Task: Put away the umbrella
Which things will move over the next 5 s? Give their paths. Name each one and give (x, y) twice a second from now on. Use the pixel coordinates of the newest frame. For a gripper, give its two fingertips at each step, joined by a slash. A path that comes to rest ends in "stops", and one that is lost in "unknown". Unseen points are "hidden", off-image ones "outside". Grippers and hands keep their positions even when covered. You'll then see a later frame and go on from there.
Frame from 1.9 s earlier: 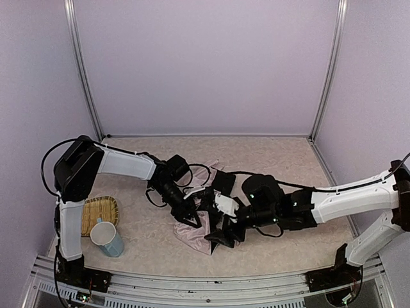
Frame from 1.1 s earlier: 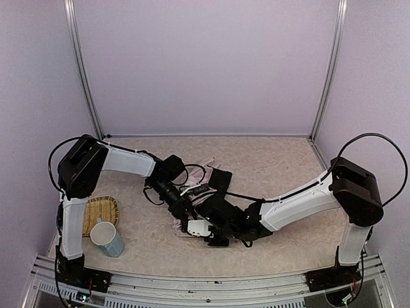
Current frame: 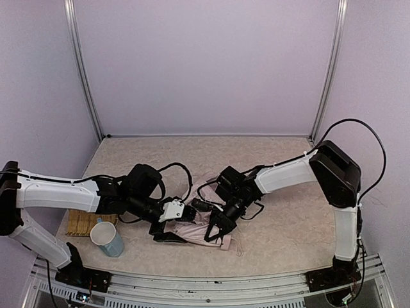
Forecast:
pink and black folding umbrella: (204, 215) (205, 216) (213, 211) (215, 209) (213, 210) (210, 211) (206, 214) (207, 214) (209, 213) stops
robot's left gripper: (191, 217)/(186, 241) (191, 226)/(188, 242) (194, 228)/(194, 233) (195, 229)/(194, 233) (194, 231)/(192, 237) (182, 200)/(182, 220) (188, 212)/(184, 237) (189, 216)/(187, 232) (194, 222)/(192, 229) stops
robot's right gripper: (207, 239)/(207, 238) (207, 238)/(207, 237) (216, 223)/(219, 217) (215, 238)/(219, 215) (212, 233)/(211, 222) (211, 233)/(212, 226) (206, 235)/(206, 232) (206, 234)/(205, 231) (213, 230)/(215, 221) (215, 240)/(219, 216) (213, 230)/(217, 206)

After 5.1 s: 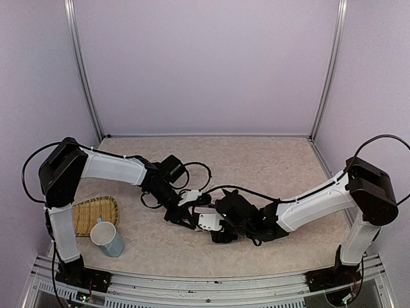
pink and black folding umbrella: (211, 214) (210, 213) (211, 211) (203, 219) (202, 219) (205, 219) (208, 216) (208, 215) (209, 217) (209, 215) (210, 192)
robot's left gripper: (195, 224)/(193, 229) (192, 219)/(191, 231) (179, 195)/(178, 213) (194, 215)/(185, 243) (188, 202)/(183, 231) (189, 214)/(186, 227) (193, 220)/(191, 229) (193, 222)/(192, 229) (193, 223)/(192, 229) (189, 212)/(187, 227) (164, 134)/(170, 153)
robot's right gripper: (212, 230)/(216, 206) (211, 230)/(212, 220) (211, 229)/(213, 222) (207, 231)/(208, 228) (207, 231)/(208, 228) (206, 229)/(207, 227) (218, 222)/(222, 211) (216, 230)/(219, 205) (213, 231)/(211, 213) (214, 223)/(214, 218) (216, 200)/(217, 195)

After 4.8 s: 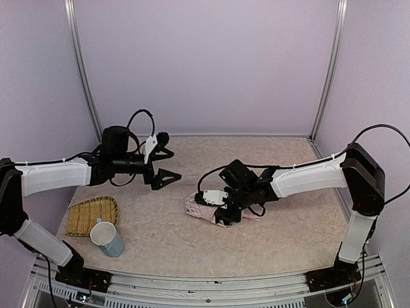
pink and black folding umbrella: (214, 208) (201, 156) (192, 121) (189, 112) (189, 113) (196, 115) (215, 120) (226, 122) (221, 118) (237, 118) (210, 166)
robot's left gripper: (173, 156)/(180, 177) (170, 145)/(170, 155) (186, 168)/(188, 184) (180, 156)/(185, 171) (183, 159)/(185, 169) (199, 178)/(199, 178) (186, 171)/(186, 171) (218, 197)/(218, 198) (263, 183)/(263, 183) (196, 160)/(196, 160) (200, 169)/(200, 169)
robot's right gripper: (216, 215)/(217, 210) (210, 153)/(212, 148) (203, 119)/(205, 114) (200, 112)/(202, 107) (200, 111)/(202, 107) (205, 115)/(208, 111) (233, 120)/(236, 117) (235, 117)/(237, 114) (227, 109)/(230, 107) (247, 116)/(248, 113) (218, 173)/(216, 167)

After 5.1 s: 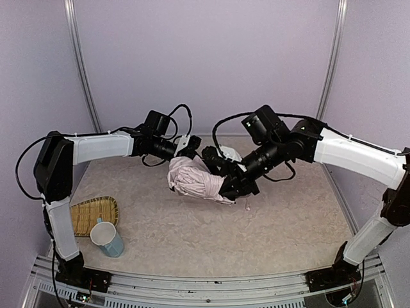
pink and black folding umbrella: (201, 181) (201, 218) (203, 226) (206, 227) (207, 227) (210, 222) (213, 220) stops
robot's left gripper: (206, 164)/(206, 165) (206, 192)/(206, 193) (186, 149)/(190, 158) (194, 195)/(190, 220) (198, 213)/(190, 234) (200, 214)/(196, 225) (201, 215)/(198, 225) (201, 215)/(198, 224) (201, 215)/(198, 223) (201, 215)/(198, 222) (197, 211)/(195, 219)
robot's right gripper: (213, 197)/(212, 191) (208, 239)/(209, 234) (209, 237)/(210, 235) (211, 234)/(212, 234) (210, 232)/(211, 232) (211, 227)/(214, 227) (229, 214)/(236, 206) (222, 229)/(227, 202) (211, 228)/(215, 206) (220, 236)/(224, 214) (217, 221)/(217, 219)

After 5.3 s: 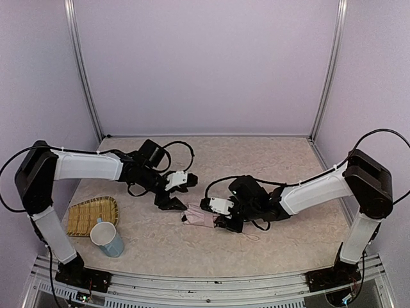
pink and black folding umbrella: (209, 217) (215, 186) (208, 128) (206, 122) (208, 122) (210, 120) (212, 111) (211, 102) (211, 103) (212, 107) (216, 115)
robot's left gripper: (187, 192)/(186, 209) (162, 129)/(163, 141) (192, 147)/(194, 162) (205, 155)/(208, 167) (209, 165)/(209, 165) (202, 166)/(202, 166) (208, 169)/(209, 173) (204, 158)/(205, 169) (208, 151)/(208, 157) (199, 155)/(199, 156) (199, 141)/(199, 142)
robot's right gripper: (217, 220)/(218, 217) (222, 185)/(224, 182) (218, 124)/(220, 120) (215, 119)/(217, 114) (218, 116)/(220, 112) (225, 118)/(227, 114) (226, 100)/(228, 97) (225, 97)/(228, 94) (226, 97)/(228, 94) (232, 101)/(234, 97) (232, 114)/(232, 110)

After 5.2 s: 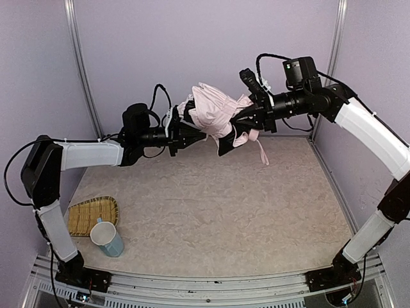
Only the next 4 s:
pink and black folding umbrella: (217, 117) (202, 178) (195, 213) (194, 222) (196, 225) (198, 228) (199, 227) (202, 227) (203, 227)
robot's left gripper: (204, 135)/(204, 135) (208, 148)/(208, 148) (199, 190)/(199, 190) (188, 149)/(193, 159) (182, 173)/(186, 196) (188, 216)/(184, 243) (190, 217)/(187, 238) (193, 221)/(192, 229) (194, 209)/(190, 235)
robot's right gripper: (230, 120)/(229, 117) (212, 188)/(212, 184) (203, 222)/(204, 219) (202, 231)/(203, 229) (205, 233)/(206, 232) (207, 237)/(207, 235) (206, 235)/(207, 234) (211, 233)/(212, 231) (213, 230)/(214, 229)

